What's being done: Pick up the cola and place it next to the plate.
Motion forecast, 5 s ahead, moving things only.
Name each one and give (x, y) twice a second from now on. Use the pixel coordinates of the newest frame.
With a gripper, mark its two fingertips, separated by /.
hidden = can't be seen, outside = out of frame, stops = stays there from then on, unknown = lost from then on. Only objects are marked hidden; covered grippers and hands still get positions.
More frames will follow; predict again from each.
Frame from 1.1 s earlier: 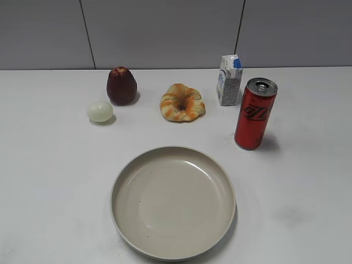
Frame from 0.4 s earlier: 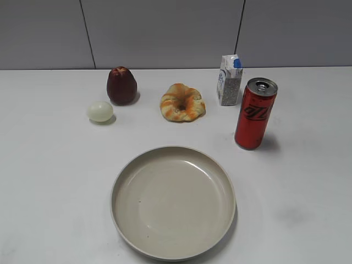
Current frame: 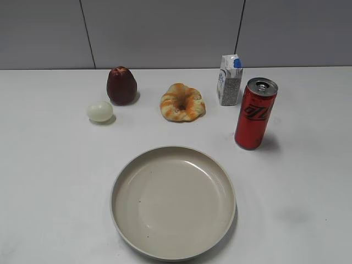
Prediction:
red cola can: (256, 113) (256, 113) (256, 113) (243, 103) (230, 92) (204, 97) (178, 113) stops
black robot gripper: outside (304, 76)/(330, 70) (246, 78)/(281, 66) (232, 76)/(266, 64) (218, 75)/(252, 63) (192, 88)/(223, 74) (165, 107)/(195, 91) (172, 80)/(206, 64) (257, 90)/(281, 74) (344, 141)/(351, 127) outside

